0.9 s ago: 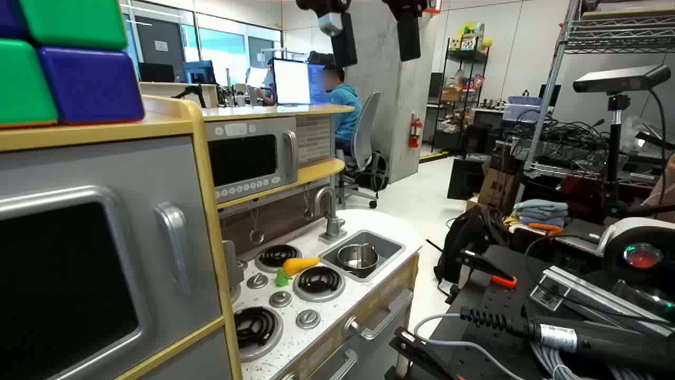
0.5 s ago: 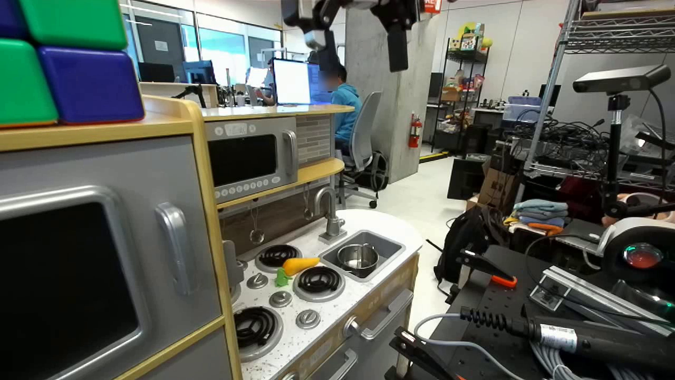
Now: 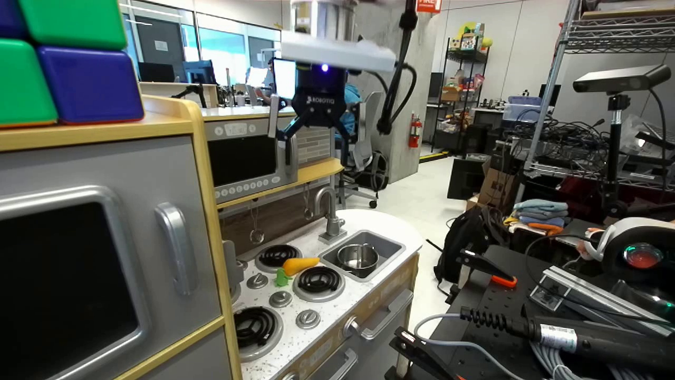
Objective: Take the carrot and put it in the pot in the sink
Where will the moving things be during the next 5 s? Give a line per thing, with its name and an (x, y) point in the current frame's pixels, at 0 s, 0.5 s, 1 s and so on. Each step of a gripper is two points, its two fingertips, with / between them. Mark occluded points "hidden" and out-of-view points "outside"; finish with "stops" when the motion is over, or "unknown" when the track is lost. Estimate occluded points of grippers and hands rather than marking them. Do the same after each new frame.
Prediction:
orange toy carrot: (296, 268) (296, 268) (296, 268) (296, 268) (296, 268) (296, 268) (296, 268) (309, 264) (337, 257) (368, 246) (364, 252)
gripper: (342, 165)/(292, 164) (338, 189)/(296, 184) (338, 192)/(298, 191) (333, 230)/(301, 224) (326, 243)/(298, 231) (313, 258)/(285, 248) (306, 267)/(278, 259) (296, 267)/(284, 264) (320, 260)/(316, 260) (375, 244)/(372, 244) (370, 242)/(362, 239)

